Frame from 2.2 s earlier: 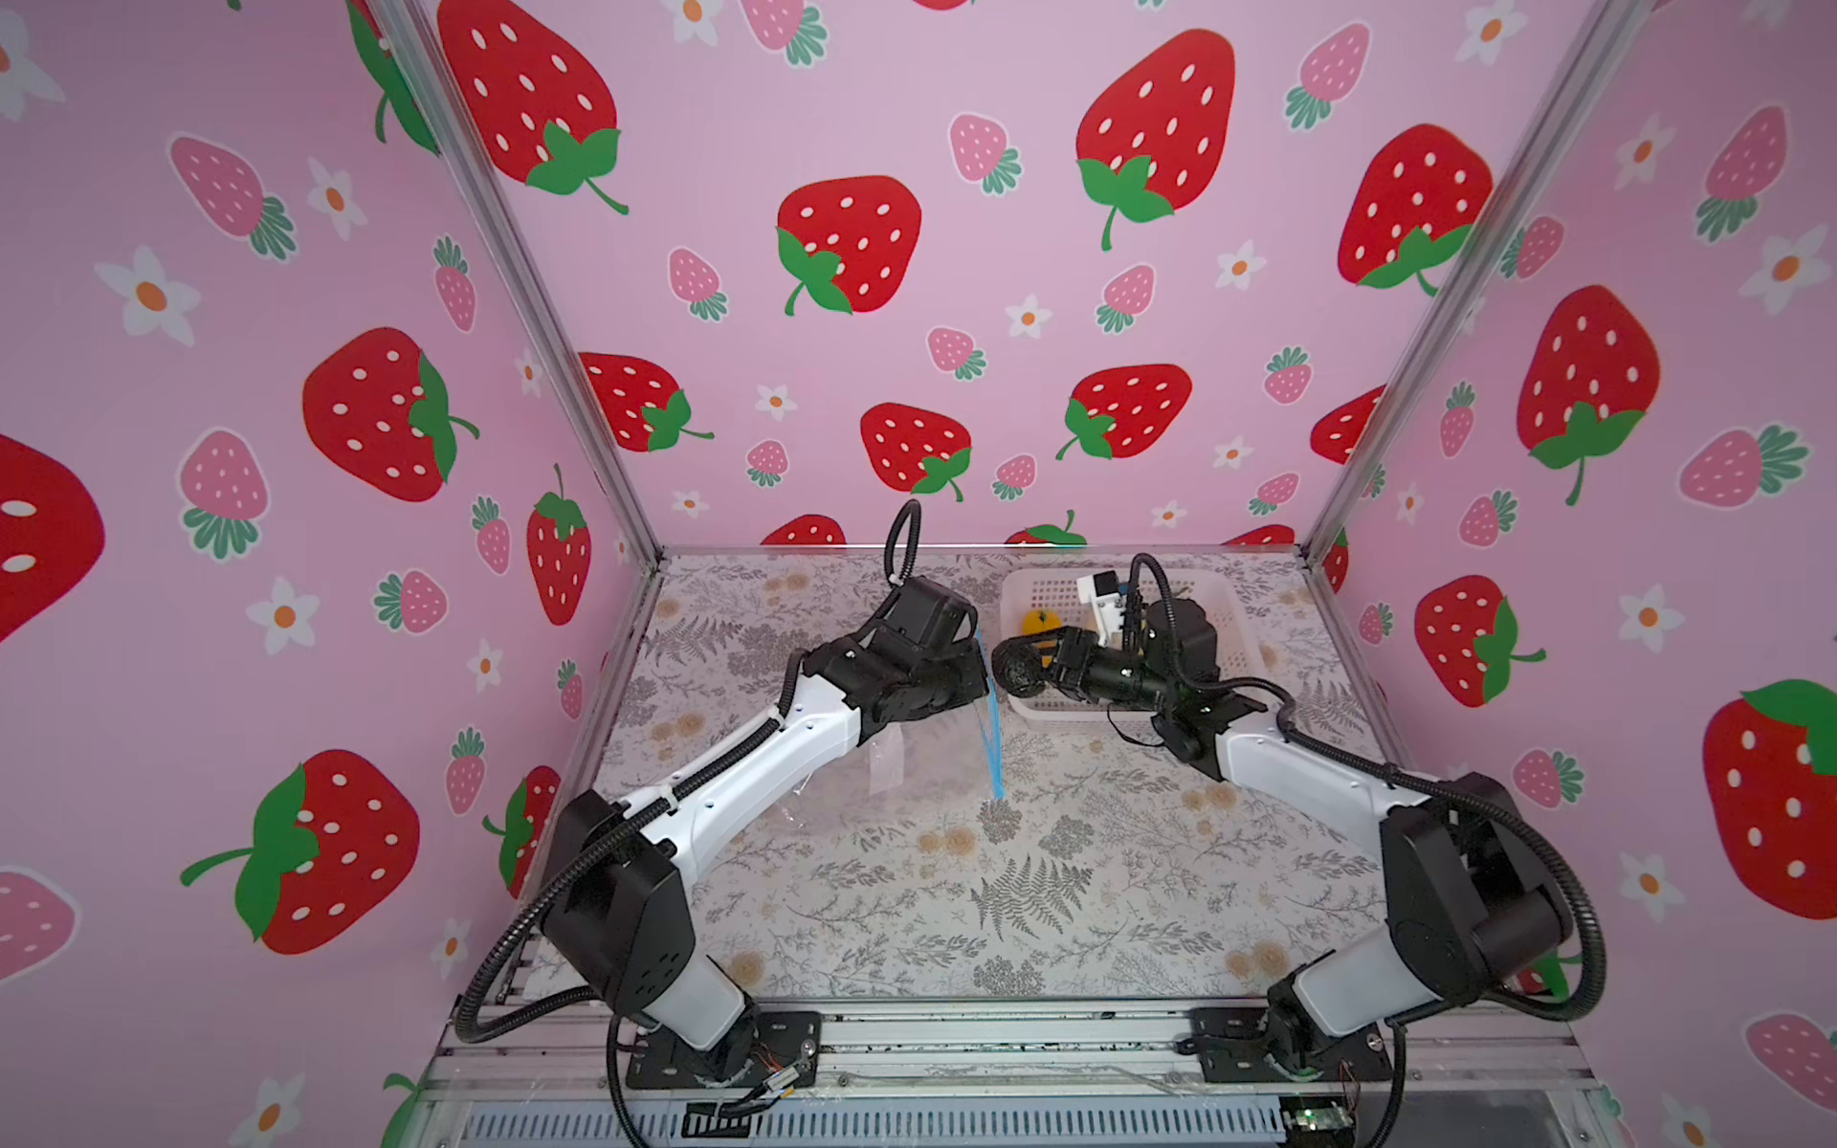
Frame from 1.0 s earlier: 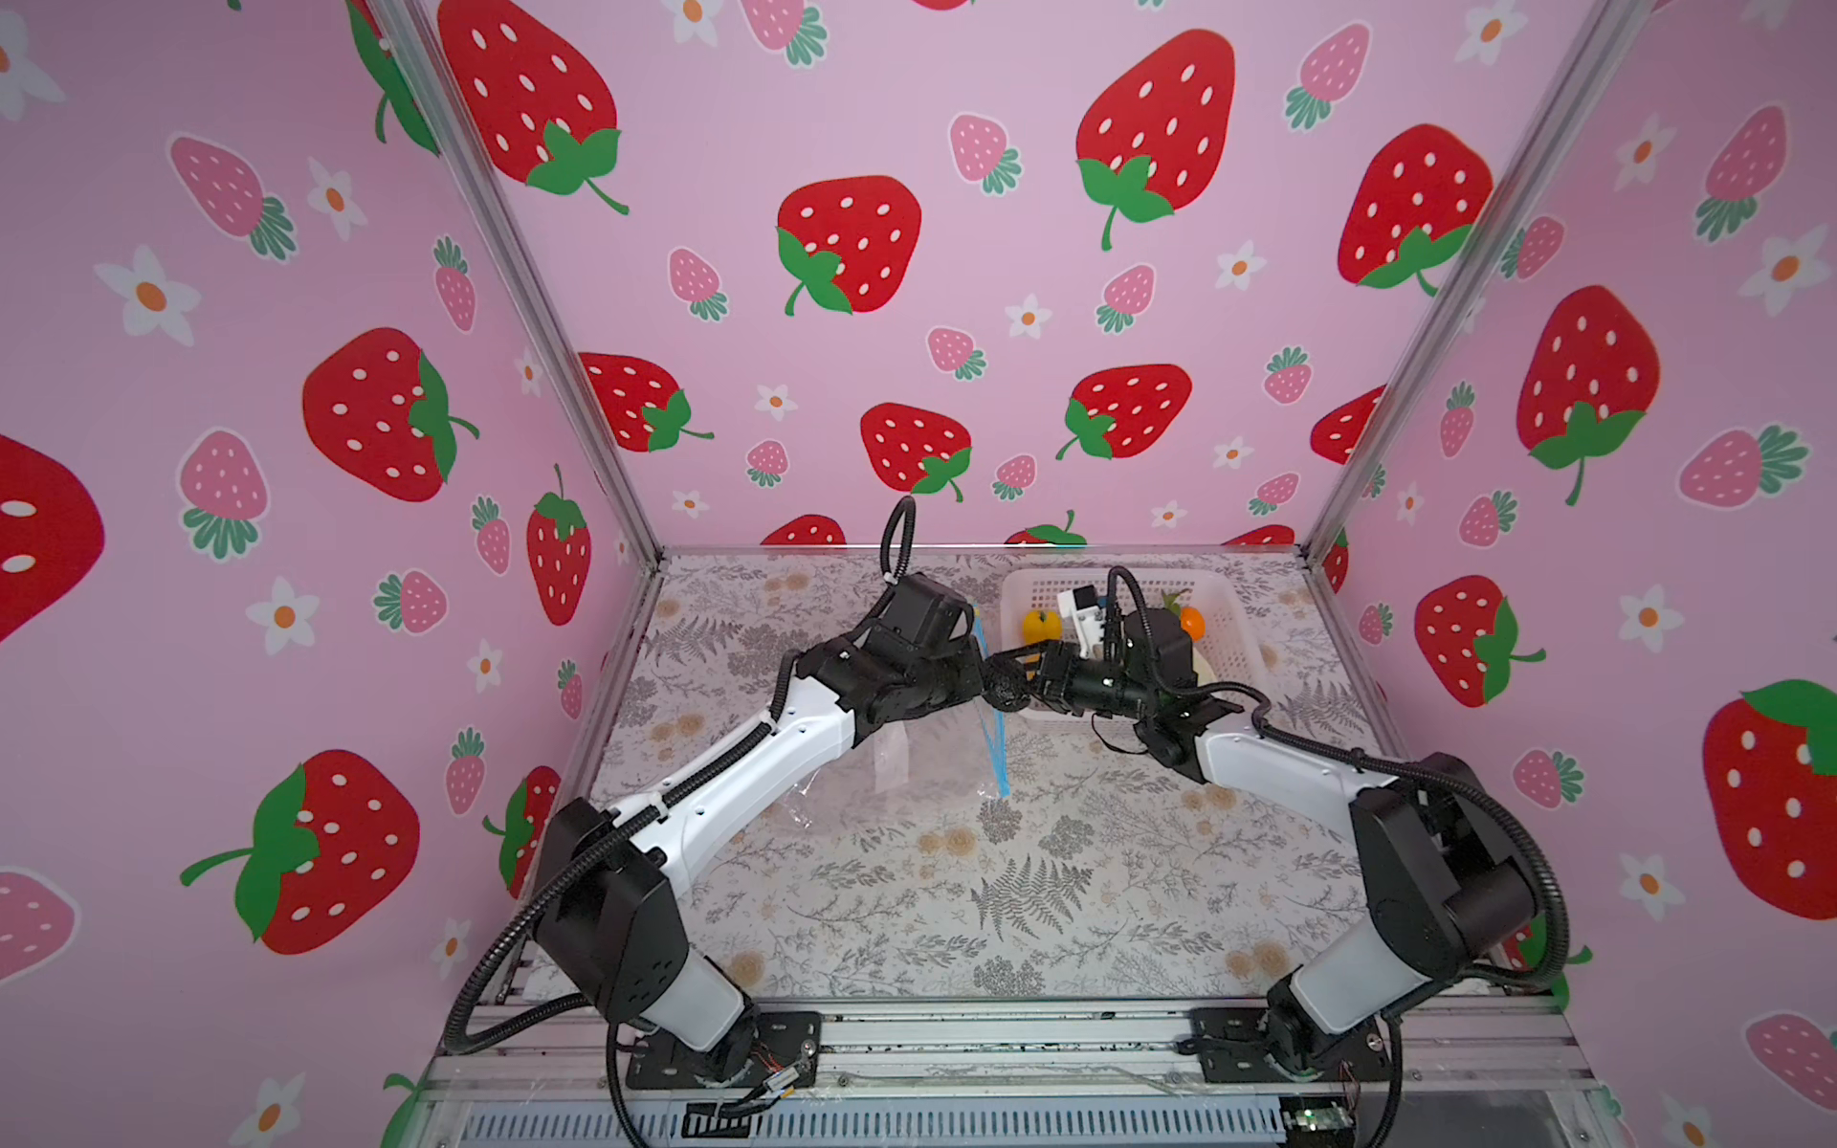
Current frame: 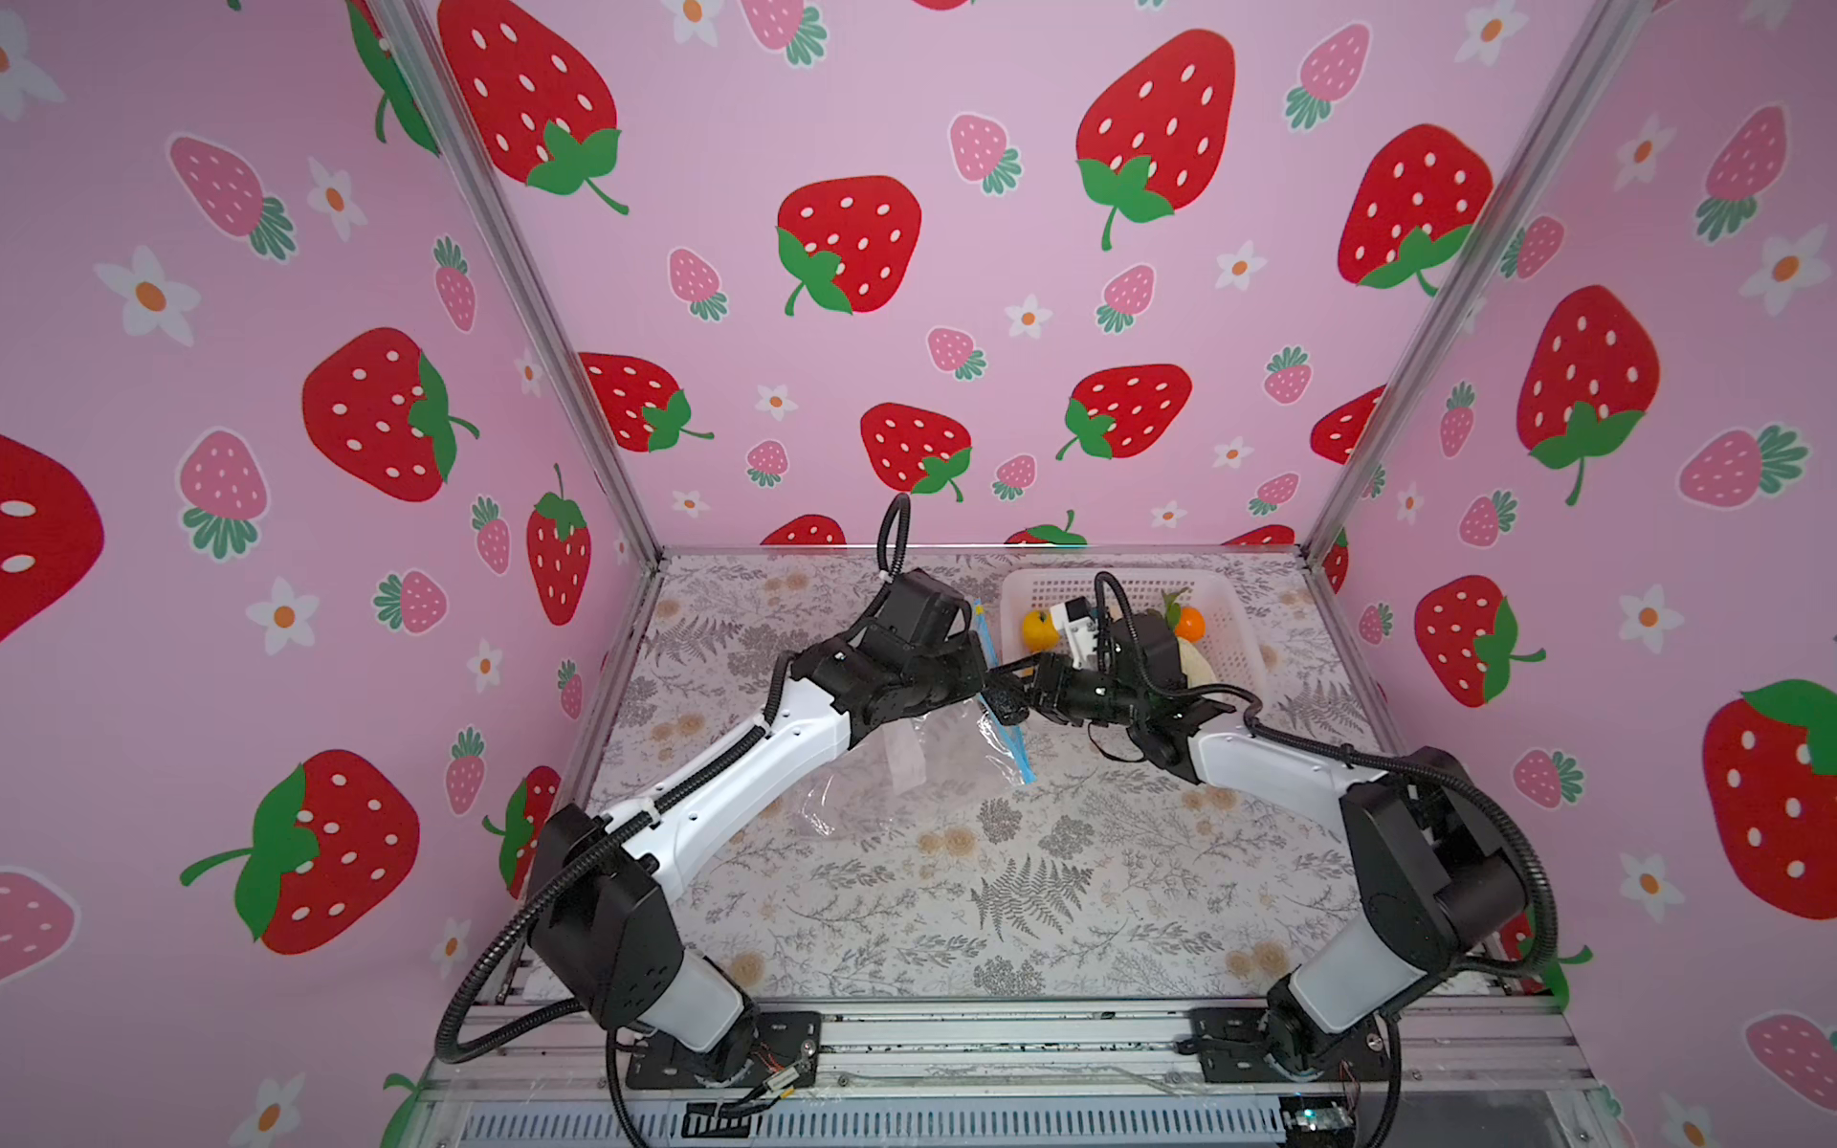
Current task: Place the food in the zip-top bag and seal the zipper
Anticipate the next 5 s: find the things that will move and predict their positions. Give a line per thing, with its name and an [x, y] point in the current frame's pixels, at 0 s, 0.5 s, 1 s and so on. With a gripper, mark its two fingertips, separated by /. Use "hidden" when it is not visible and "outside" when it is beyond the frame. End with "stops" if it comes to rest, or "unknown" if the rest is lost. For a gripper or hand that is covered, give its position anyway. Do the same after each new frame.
dark round fruit: [1007, 697] [1007, 697] [1004, 691] [998, 693] [961, 724] [890, 798] [890, 798] [888, 800] [882, 804] stops
robot's right gripper: [988, 675]/[1001, 686] [989, 678]/[1002, 689] [980, 662]/[992, 672] [971, 677]/[985, 686] [970, 679]/[988, 690] [970, 678]/[988, 690] [981, 667]/[1000, 678] [1035, 642]/[1060, 649] [1102, 601]/[1136, 608] [1105, 598]/[1142, 603] [1093, 608]/[1136, 614]

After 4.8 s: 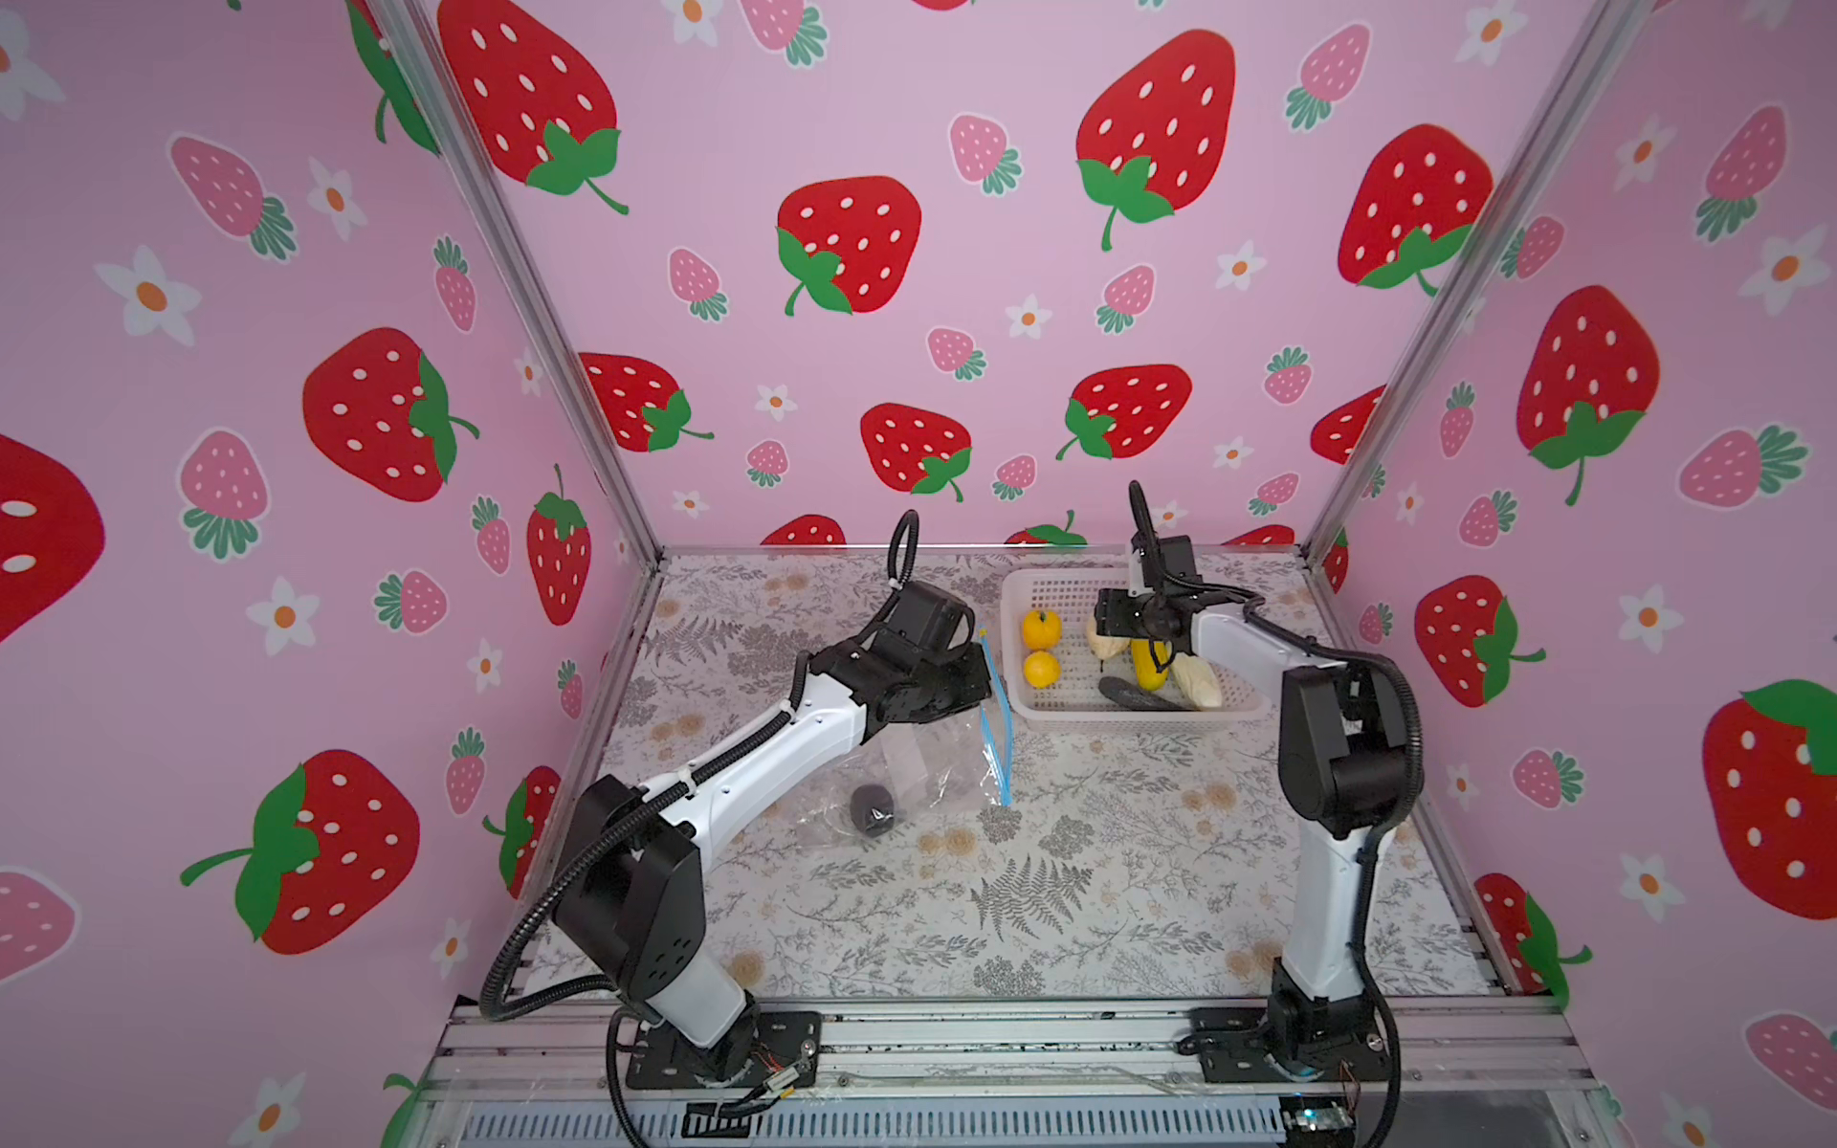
cream-colored pear: [1105, 634] [1105, 634] [1100, 633] [1096, 631] [1096, 625] [1099, 615] [1091, 625] [1045, 659] [1014, 689] [1007, 704] [1004, 712]
robot's right gripper: [1099, 605]/[1139, 611] [1088, 610]/[1131, 615] [1078, 611]/[1122, 616] [1074, 612]/[1112, 618] [1075, 607]/[1110, 613] [1083, 589]/[1118, 595] [1084, 592]/[1116, 597] [1029, 635]/[1055, 634] [988, 667]/[1012, 666] [990, 690]/[1014, 690] [980, 697]/[1003, 697]

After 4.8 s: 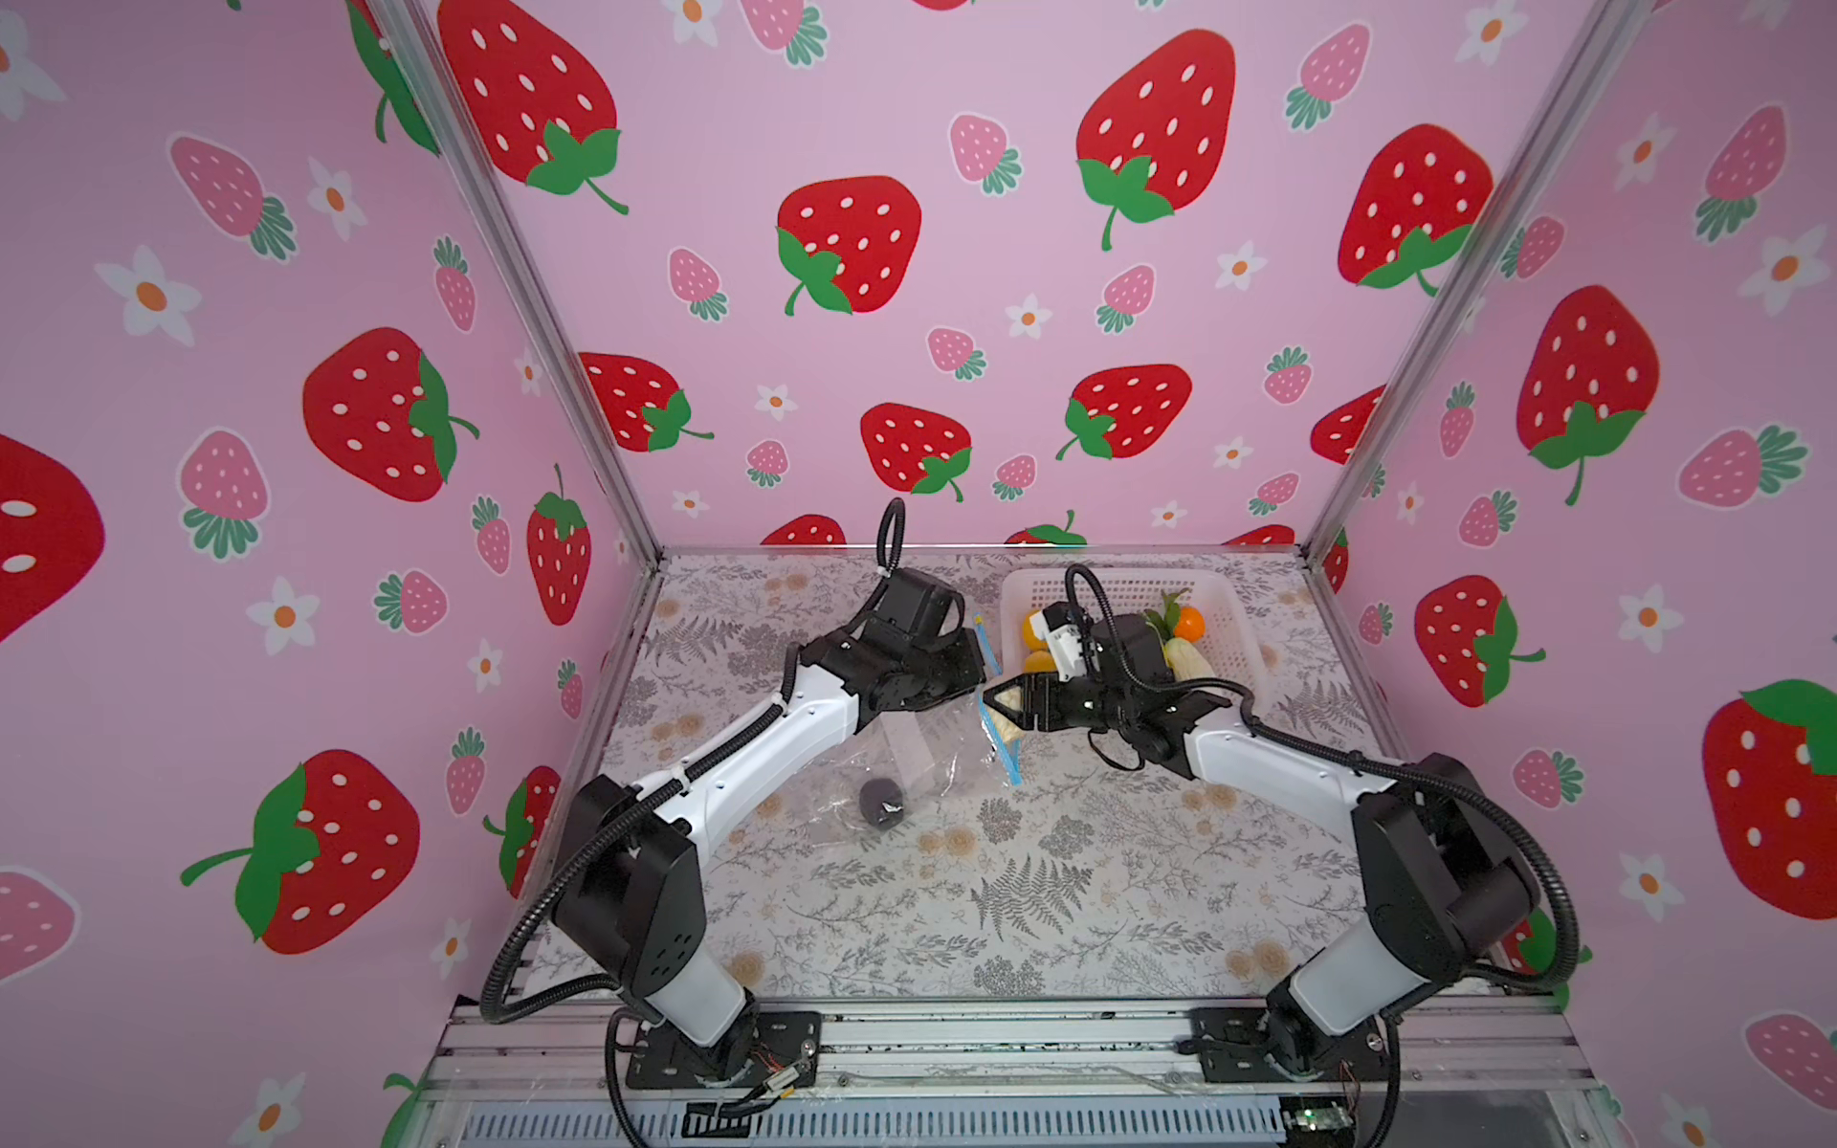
clear zip-top bag with blue zipper: [913, 735] [915, 735] [916, 735] [916, 735] [918, 729] [918, 729] [921, 723] [921, 720] [914, 705] [894, 694] [876, 692]
cream-colored pear: [1005, 712] [1002, 712] [963, 730] [918, 763] [924, 761] [924, 761] [927, 752] [927, 749] [908, 735] [876, 735] [850, 741]
robot's left gripper: [980, 671]/[980, 671] [981, 670]/[982, 670] [982, 669]/[983, 669] [983, 668]/[984, 668] [979, 664]/[980, 663] [979, 662]/[980, 662] [975, 657]/[976, 656] [970, 656]/[971, 656] [942, 637]/[943, 637] [905, 632]/[906, 632] [873, 630]/[874, 629]
robot's right gripper: [983, 694]/[1006, 694] [978, 701]/[1003, 701] [976, 703]/[1005, 702] [975, 703]/[1005, 703] [985, 699]/[1016, 699] [1010, 679]/[1036, 682] [1009, 698]/[1022, 701] [1005, 700]/[1009, 701] [978, 672]/[980, 672] [958, 656]/[960, 656] [948, 671]/[950, 671]

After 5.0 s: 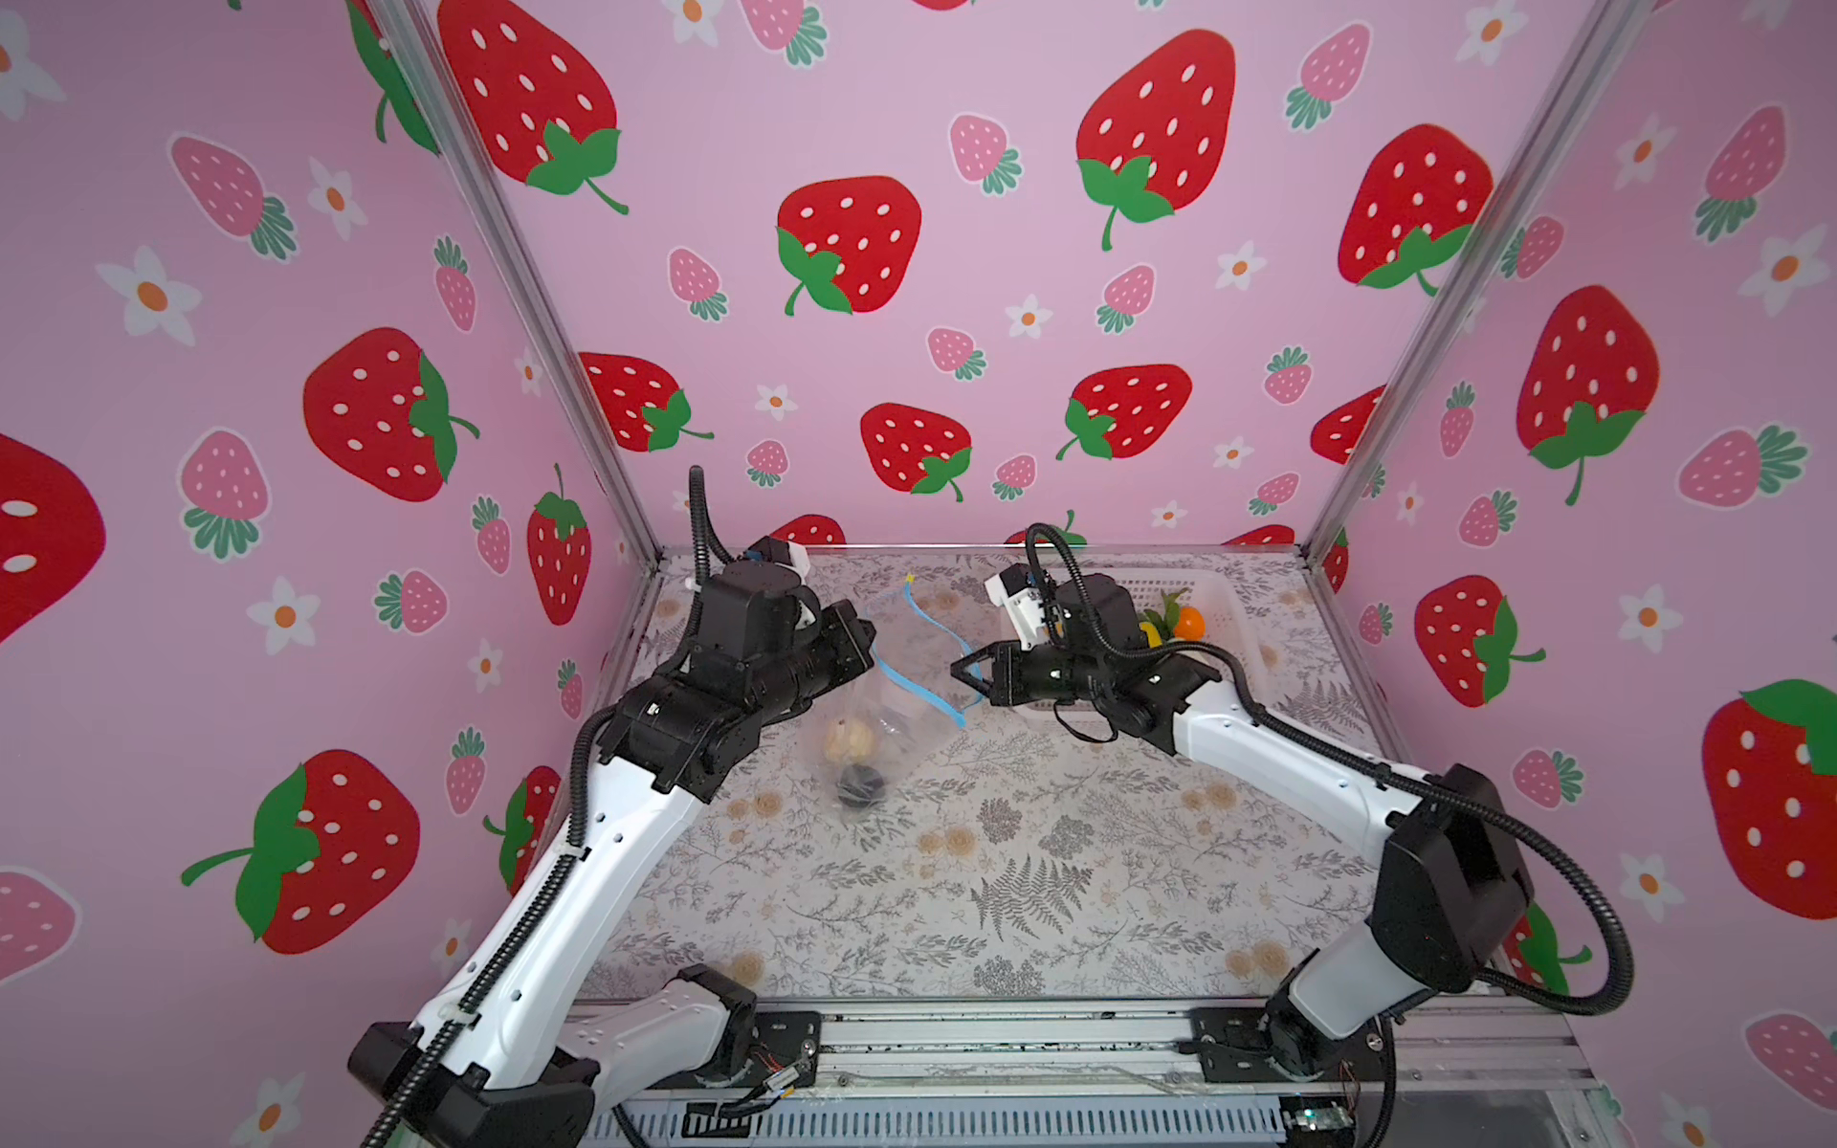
clear zip-top bag with blue zipper: [876, 692] [886, 697] [884, 695] [898, 687] [925, 691] stops
robot's left gripper: [872, 629]/[873, 629] [903, 631]/[903, 630] [918, 628]/[919, 628] [943, 630]/[944, 629] [989, 637]/[989, 636] stops
robot's right gripper: [947, 669]/[949, 669] [975, 650]/[990, 649] [1051, 619]/[1076, 620] [1038, 617]/[1073, 618] [1025, 622]/[1063, 622] [1020, 620]/[1054, 620] [1029, 616]/[1059, 616] [1053, 601]/[1083, 602] [1043, 595]/[1068, 592] [1004, 635]/[1024, 630] [1003, 652]/[1024, 647]

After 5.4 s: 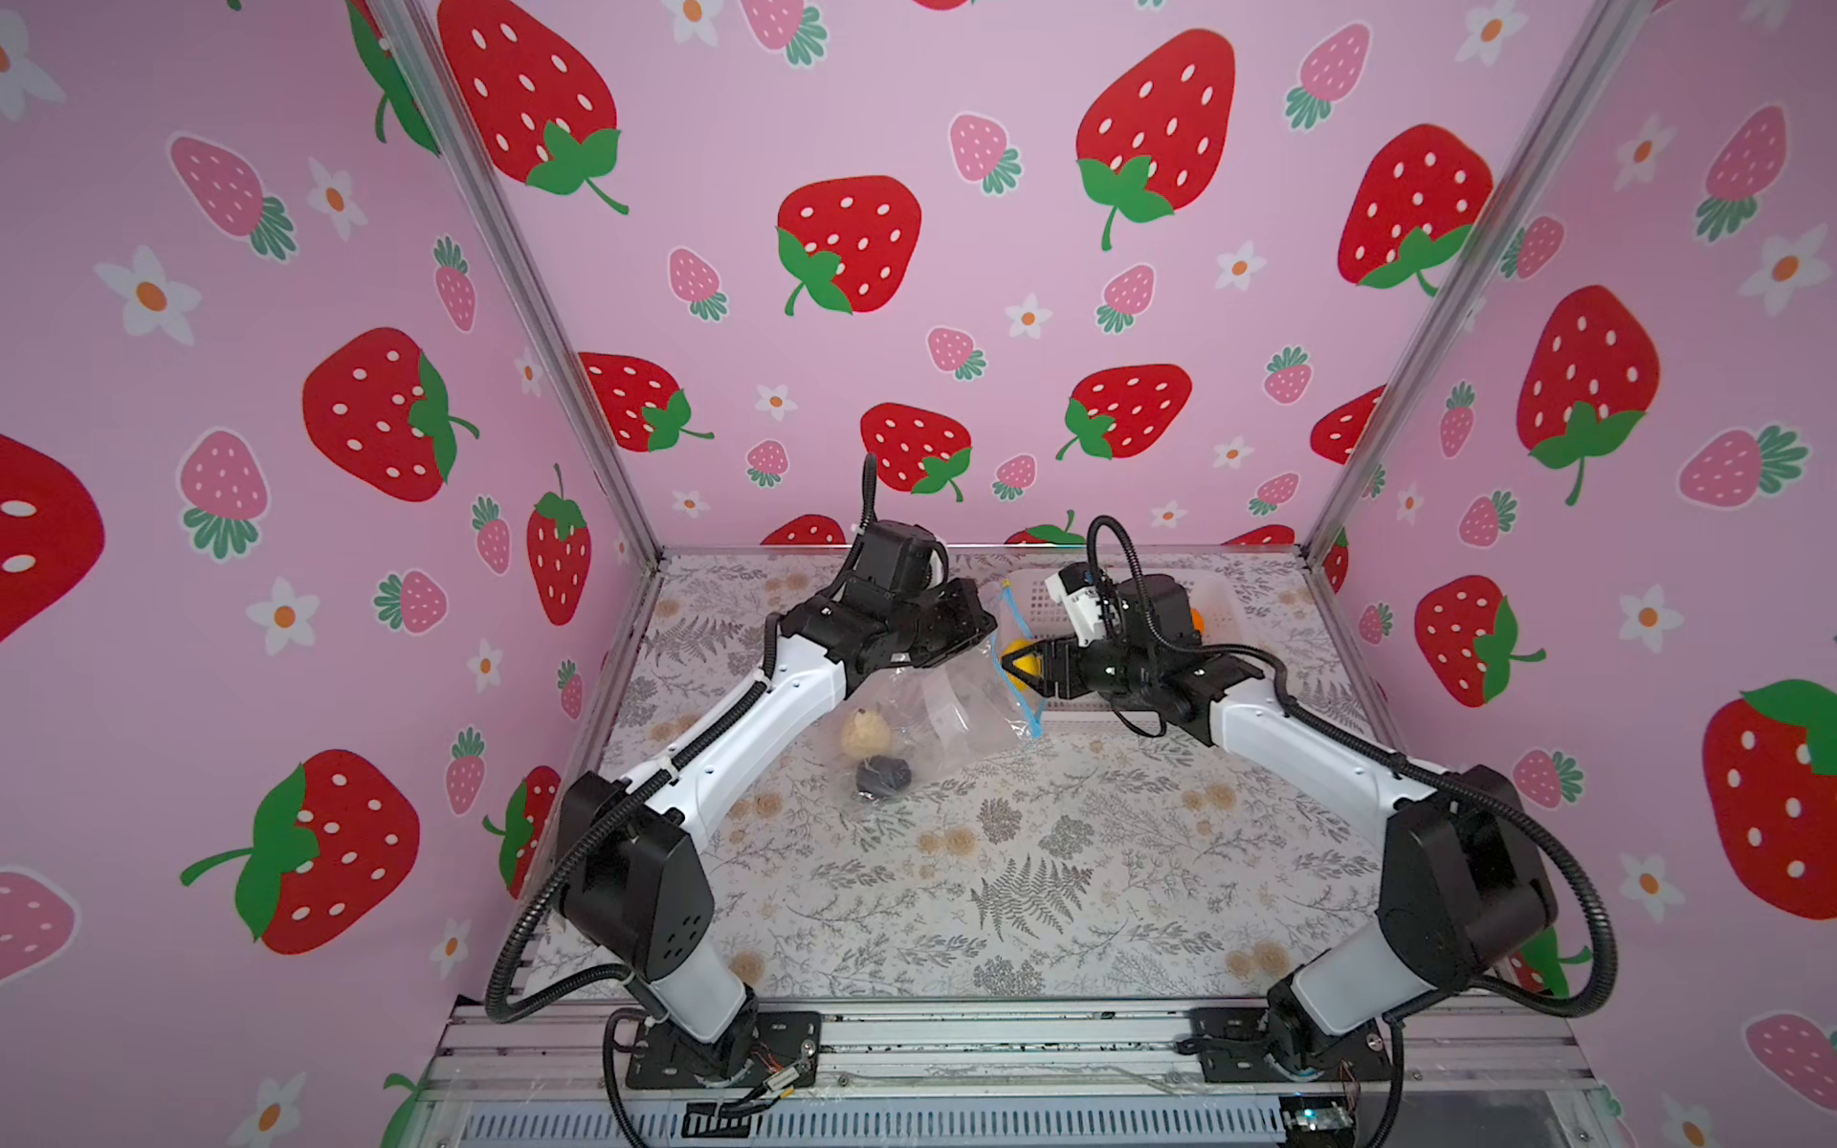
yellow-orange round fruit with stem: [1025, 666] [1028, 669] [998, 685] [944, 717] [907, 738] stops
robot's right gripper: [1003, 658]/[1026, 654] [1003, 660]/[1030, 656] [1002, 660]/[1033, 655] [1003, 661]/[1033, 656] [1028, 633]/[1061, 625] [1094, 608]/[1130, 609] [1143, 627]/[1178, 630] [1135, 639]/[1169, 641] [1134, 649]/[1164, 651] [1135, 642]/[1162, 644] [1136, 618]/[1164, 620]

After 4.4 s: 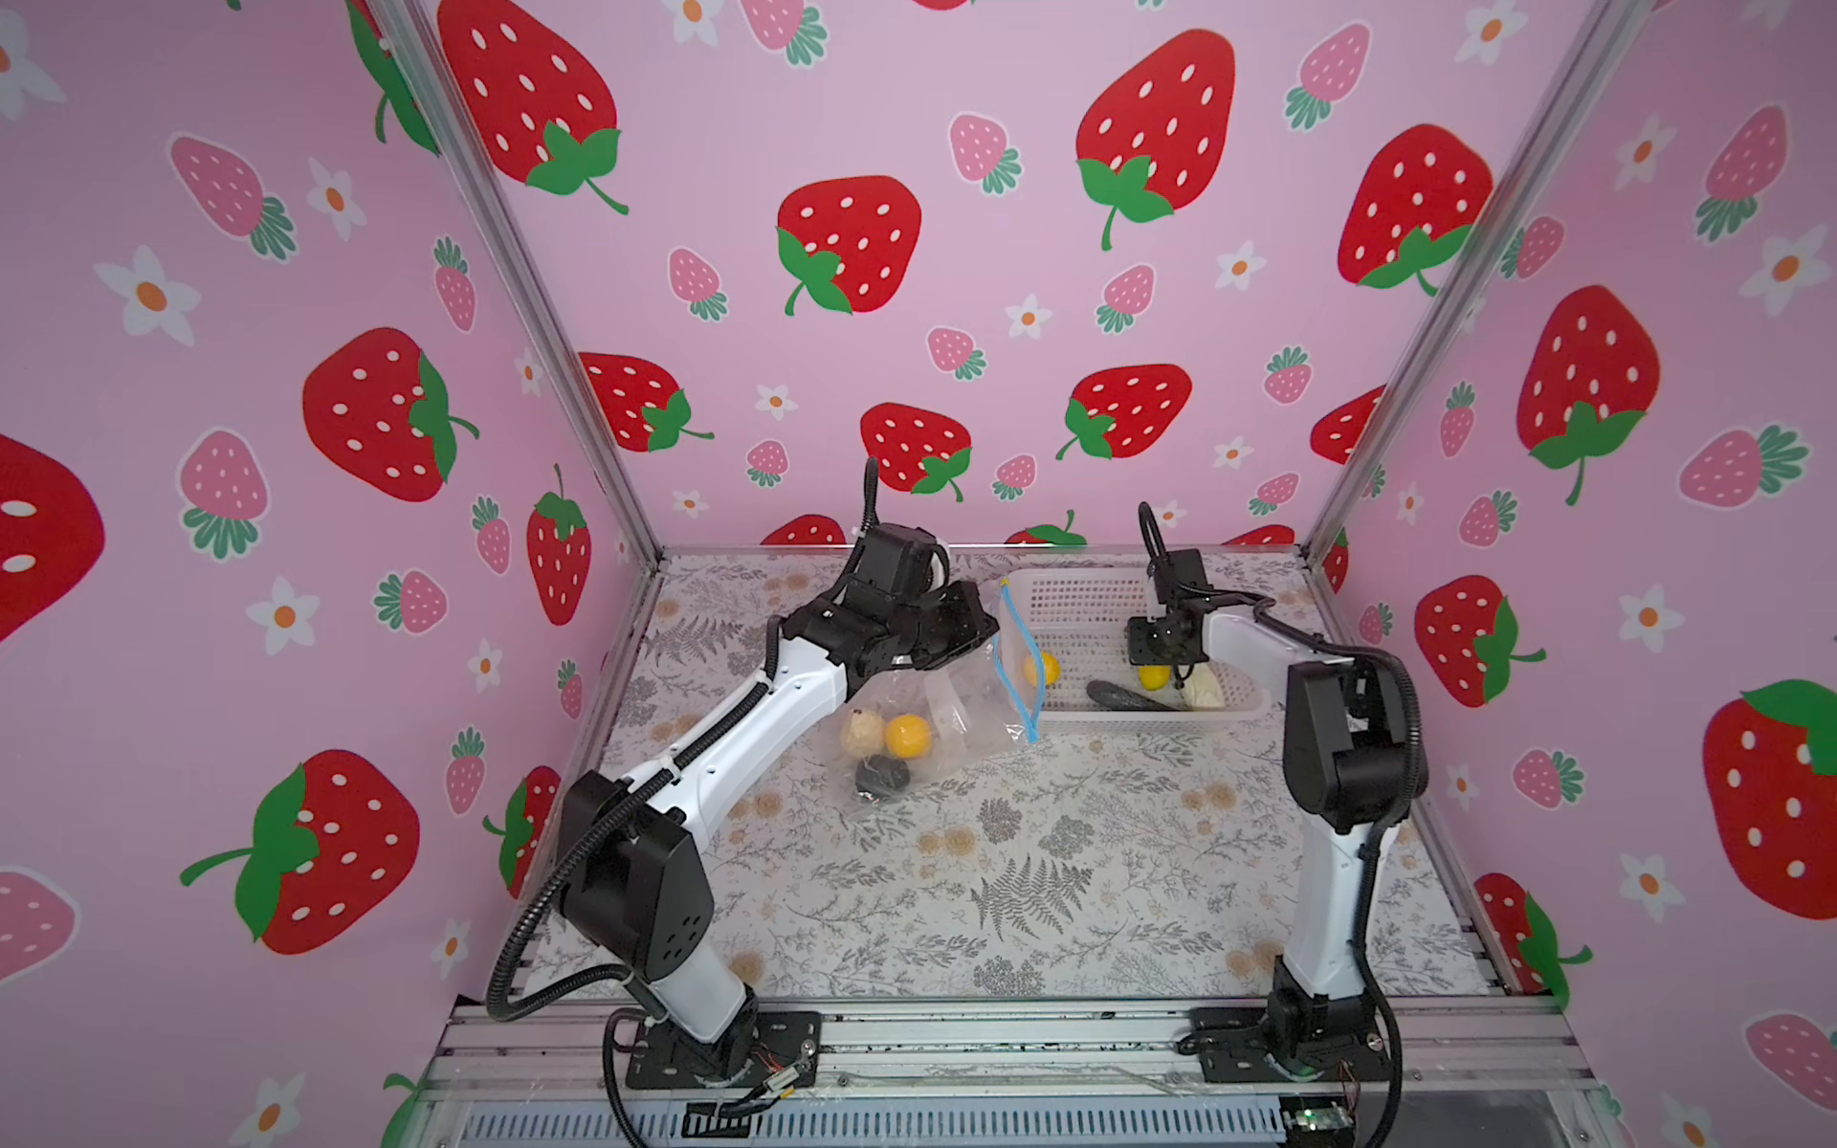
long yellow vegetable: [1151, 657] [1134, 648] [1117, 638] [1094, 631] [1065, 629] [1043, 630] [1033, 635] [1030, 637] [1025, 640] [982, 695] [934, 715]
robot's right gripper: [1135, 642]/[1162, 644] [1137, 620]/[1165, 623] [1124, 605]/[1150, 609] [1072, 617]/[1094, 622] [1041, 617]/[1062, 620] [1017, 620]/[1036, 621] [1009, 625]/[1027, 627] [1005, 628]/[1025, 630] stops

